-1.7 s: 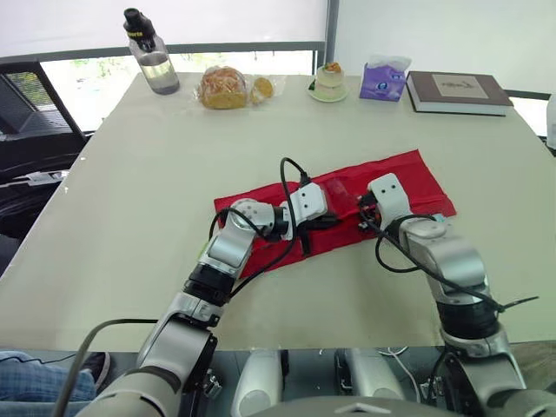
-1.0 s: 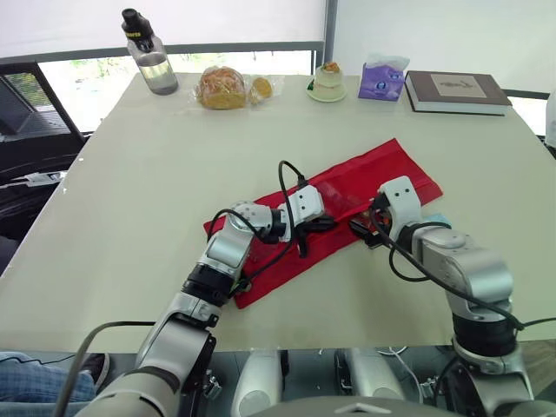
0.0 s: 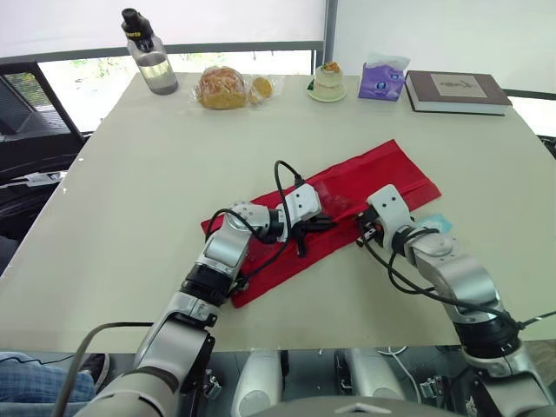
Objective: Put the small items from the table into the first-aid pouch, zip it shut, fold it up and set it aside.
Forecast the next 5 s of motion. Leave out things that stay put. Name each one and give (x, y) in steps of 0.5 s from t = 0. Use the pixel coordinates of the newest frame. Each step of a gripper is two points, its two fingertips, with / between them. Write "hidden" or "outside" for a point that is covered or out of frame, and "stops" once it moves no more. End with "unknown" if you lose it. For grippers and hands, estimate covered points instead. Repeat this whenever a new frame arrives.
red first-aid pouch: (321, 220) (309, 222) (304, 224) (304, 227) (300, 221) (290, 213) (285, 208) (295, 207) (301, 208) stops
green ring zipper pull: hidden hidden (231, 311) (226, 310) (191, 285) hidden hidden hidden hidden hidden hidden
small clear packet with tan contents: hidden hidden hidden hidden (325, 219) (312, 216) (303, 214) (305, 214) hidden hidden hidden
left gripper: (335, 222)/(335, 225) (333, 222)/(333, 225) (333, 223)/(333, 226) (328, 224)/(328, 227) (305, 222)/(305, 225) (288, 214)/(288, 217) (280, 209)/(280, 212) (289, 211)/(289, 214) (297, 212)/(297, 215) stops
right gripper: (354, 217)/(356, 215) (343, 213)/(345, 210) (340, 204)/(342, 201) (350, 209)/(353, 206) (369, 211)/(370, 208) (390, 214)/(392, 211) (383, 222)/(385, 219) (328, 221)/(330, 218) (311, 211)/(313, 209) (318, 208)/(320, 205) (317, 207)/(319, 204)

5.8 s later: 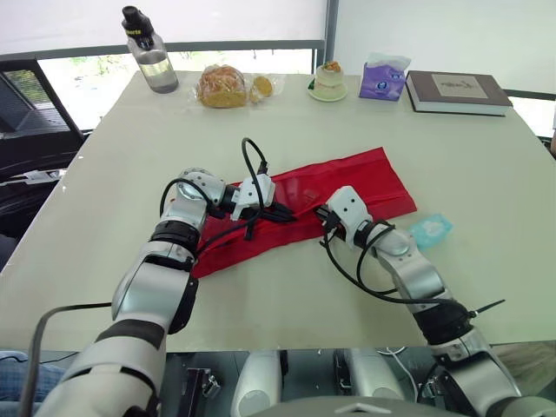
red first-aid pouch: (298, 210) (299, 211) (300, 212) (294, 215) (287, 216) (276, 212) (268, 208) stops
left gripper: (295, 216)/(295, 220) (297, 219)/(297, 222) (298, 222)/(298, 225) (296, 222)/(296, 226) (290, 220)/(290, 225) (274, 207)/(273, 218) (274, 193)/(274, 213) (333, 179)/(333, 215) (347, 182)/(349, 212) (347, 197)/(347, 206) (351, 203)/(351, 207)
right gripper: (314, 211)/(315, 208) (319, 214)/(320, 212) (325, 218)/(327, 215) (331, 218)/(332, 215) (342, 219)/(345, 213) (374, 226)/(387, 204) (403, 232)/(423, 197) (413, 234)/(434, 199) (423, 239)/(447, 203) (425, 237)/(449, 203) outside

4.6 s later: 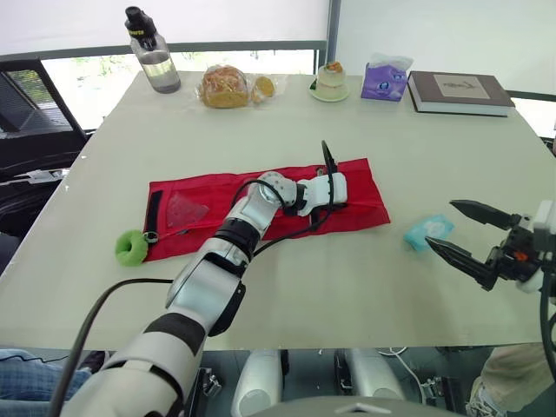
red first-aid pouch: (267, 208) (271, 209) (275, 210) (277, 210) (277, 210) (279, 211) (284, 213) (285, 214) (285, 213) (289, 213) (295, 215)
light blue packet: (428, 233) (428, 233) (428, 233) (428, 231) (426, 229) (432, 233) (438, 243) (438, 248) (429, 244) (411, 240) (396, 231)
green ring zipper pull: (131, 248) (135, 244) (139, 240) (141, 239) (141, 240) (144, 239) (150, 237) (152, 237) (153, 237) (157, 236) (162, 236)
left gripper: (347, 200)/(347, 205) (352, 203)/(352, 208) (357, 207)/(357, 211) (360, 209)/(360, 212) (361, 210)/(361, 213) (365, 213)/(365, 216) (370, 216)/(370, 220) (372, 218)/(372, 221) (375, 214)/(375, 218) (382, 214)/(382, 217) (390, 219)/(390, 222)
right gripper: (425, 237)/(449, 202) outside outside outside (432, 239)/(421, 202) (443, 244)/(431, 216) (448, 253)/(437, 230) (443, 255)/(441, 238) (431, 250)/(437, 239) (412, 245)/(419, 237) (391, 234)/(396, 229)

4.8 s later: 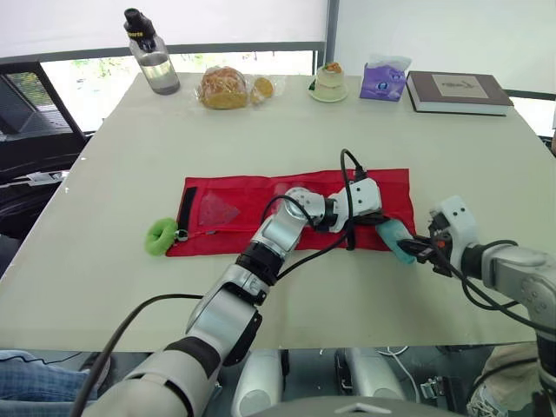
red first-aid pouch: (293, 215) (298, 216) (305, 221) (306, 221) (309, 223) (311, 224) (312, 224) (323, 225) (376, 226) (428, 222) (430, 222)
light blue packet: (396, 240) (396, 223) (396, 227) (396, 227) (398, 220) (399, 214) (398, 213) (408, 212) (459, 210) (508, 207) (510, 208)
green ring zipper pull: (161, 236) (165, 237) (170, 243) (171, 243) (173, 242) (175, 241) (176, 241) (187, 243) (245, 250) (300, 240) (301, 239)
small clear packet with tan contents: hidden hidden hidden hidden hidden hidden hidden (340, 217) (391, 215) (439, 211) (441, 212)
left gripper: (389, 217)/(389, 220) (391, 222)/(391, 224) (396, 227)/(396, 229) (398, 227)/(398, 230) (402, 228)/(402, 231) (393, 226)/(392, 235) (329, 212)/(326, 243) (278, 197)/(275, 247) (281, 182)/(282, 234) (281, 186)/(286, 232) (278, 200)/(292, 223)
right gripper: (396, 243)/(402, 238) (384, 228)/(391, 222) (388, 242)/(400, 233) (412, 254)/(415, 250) (407, 245)/(410, 242) (404, 239)/(409, 235) (411, 245)/(427, 238) (430, 249)/(450, 239) (494, 243)/(497, 238) (536, 240)/(542, 232) (501, 224)/(525, 204)

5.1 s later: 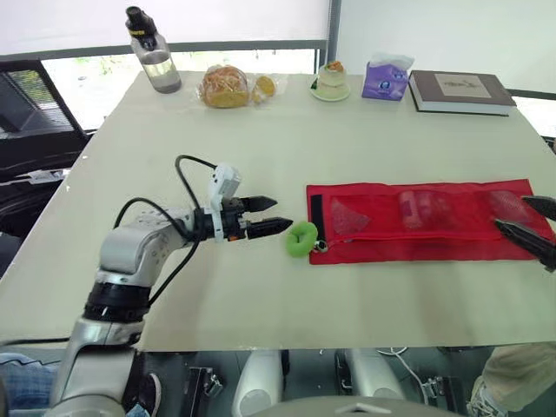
red first-aid pouch: (431, 222) (432, 224) (434, 226) (435, 228) (434, 223) (432, 218) (432, 217) (427, 215) (420, 212) (409, 208) (397, 207)
light blue packet: (510, 208) hidden hidden hidden hidden (506, 206) (506, 206) (500, 202) (493, 196) (478, 186) (463, 179)
green ring zipper pull: (301, 239) (305, 241) (309, 244) (313, 246) (313, 240) (313, 234) (314, 234) (342, 230) (390, 210) (408, 206) (406, 207)
small clear packet with tan contents: (441, 212) (443, 213) (445, 213) (447, 214) (443, 211) (440, 208) (439, 207) hidden (426, 198) (416, 196) (404, 194)
left gripper: (278, 202)/(294, 222) (299, 206)/(310, 220) (320, 210)/(325, 219) (341, 214)/(341, 217) (340, 209)/(340, 212) (339, 204)/(339, 208) (338, 203)/(338, 206) (335, 203)/(335, 207) (330, 207)/(330, 211) (321, 215)/(321, 219) (310, 219)/(310, 222)
right gripper: (493, 221)/(521, 198) (467, 223)/(490, 194) (440, 225)/(459, 191) (414, 228)/(427, 187) (367, 246)/(378, 206) (320, 264)/(329, 225) (309, 258)/(313, 236) (338, 238)/(341, 232) (386, 212)/(389, 209) (409, 208)/(411, 206) (407, 209)/(410, 206)

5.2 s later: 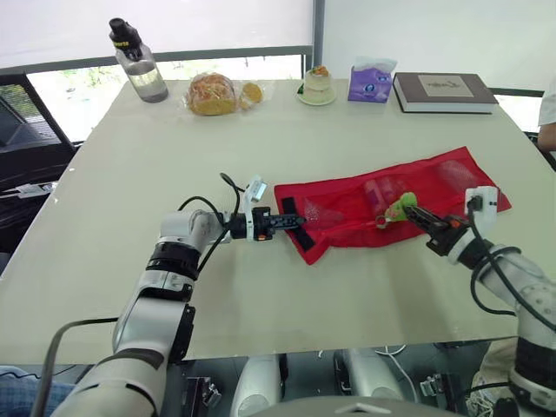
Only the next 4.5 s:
red first-aid pouch: (392, 207) (390, 210) (372, 220) (355, 200) (346, 193) (340, 191) (335, 189) (331, 188) (326, 187) (315, 185)
light blue packet: (457, 177) (455, 176) (446, 186) (432, 183) (421, 182) (415, 182) (411, 181) (405, 180) (398, 178) (390, 177)
green ring zipper pull: (401, 207) (415, 213) (500, 201) (518, 205) (499, 213) (488, 215) (479, 216) (471, 214) (462, 211) (445, 207)
small clear packet with tan contents: (399, 194) (396, 193) (387, 204) (369, 192) (359, 188) (354, 186) (350, 183) (345, 181) (339, 180) (330, 178)
left gripper: (306, 219)/(306, 222) (302, 221)/(302, 224) (285, 231)/(285, 234) (263, 203)/(263, 206) (255, 193)/(255, 196) (246, 172)/(252, 186) (235, 146)/(250, 174) (258, 150)/(266, 191) (289, 163)/(287, 216) (294, 162)/(291, 218)
right gripper: (402, 209)/(405, 206) (416, 222)/(419, 218) (487, 211)/(490, 207) (501, 211)/(504, 208) (483, 215)/(497, 215) (455, 217)/(478, 217) (427, 218)/(457, 216) (415, 215)/(436, 212) (407, 211)/(414, 207) (411, 211)/(414, 207)

